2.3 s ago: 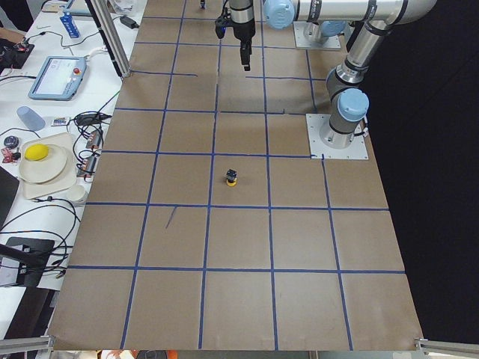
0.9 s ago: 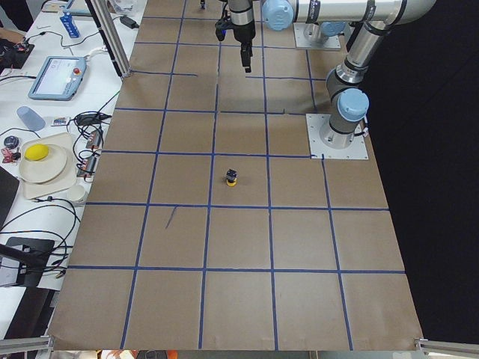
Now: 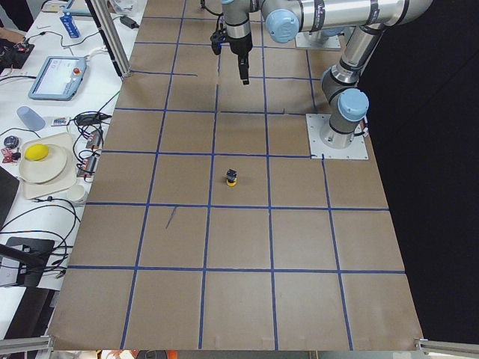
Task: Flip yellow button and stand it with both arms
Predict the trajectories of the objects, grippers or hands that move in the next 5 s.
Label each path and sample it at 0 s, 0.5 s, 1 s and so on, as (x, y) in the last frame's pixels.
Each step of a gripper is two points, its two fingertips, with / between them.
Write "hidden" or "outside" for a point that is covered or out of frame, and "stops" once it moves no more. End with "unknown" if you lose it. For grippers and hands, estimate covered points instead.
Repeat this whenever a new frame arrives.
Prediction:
yellow button with black body: (231, 177) (231, 177) (231, 177) (231, 177) (231, 177) (231, 177) (232, 177) (231, 172) (226, 138) (221, 105) hidden
black two-finger gripper: (245, 85)/(245, 81) (238, 113)/(241, 112) (231, 142)/(237, 144) (227, 162)/(235, 164) (226, 169)/(235, 170) (225, 177)/(235, 176) (226, 179)/(235, 178) (227, 172)/(234, 172) (222, 140)/(228, 139) (216, 108)/(222, 105) (216, 71)/(221, 69)

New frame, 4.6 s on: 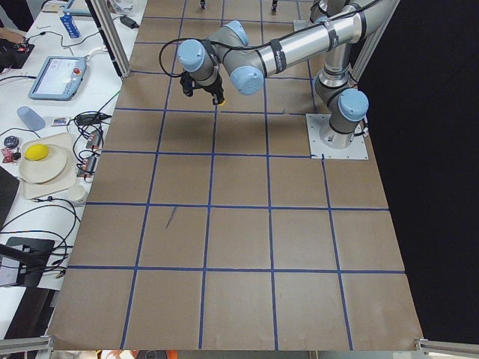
black two-finger gripper: (216, 103)/(221, 100) (216, 65)/(221, 64) (217, 27)/(222, 27) (219, 4)/(224, 5) (222, 1)/(226, 2) (223, 1)/(228, 2) (224, 1)/(228, 2) (224, 1)/(228, 2) (222, 1)/(231, 2) (218, 4)/(229, 5) (219, 19)/(228, 19)

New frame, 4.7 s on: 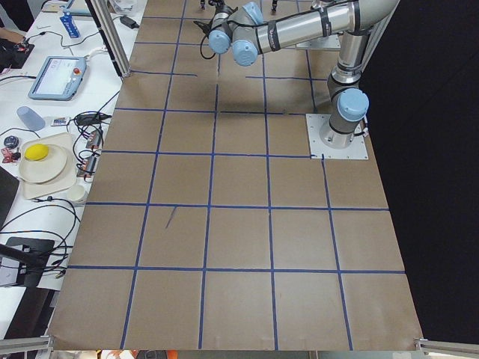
black two-finger gripper: (216, 5)/(228, 7) (220, 29)/(228, 28) (224, 52)/(228, 50) (228, 71)/(229, 66) (235, 67)/(239, 51) stops

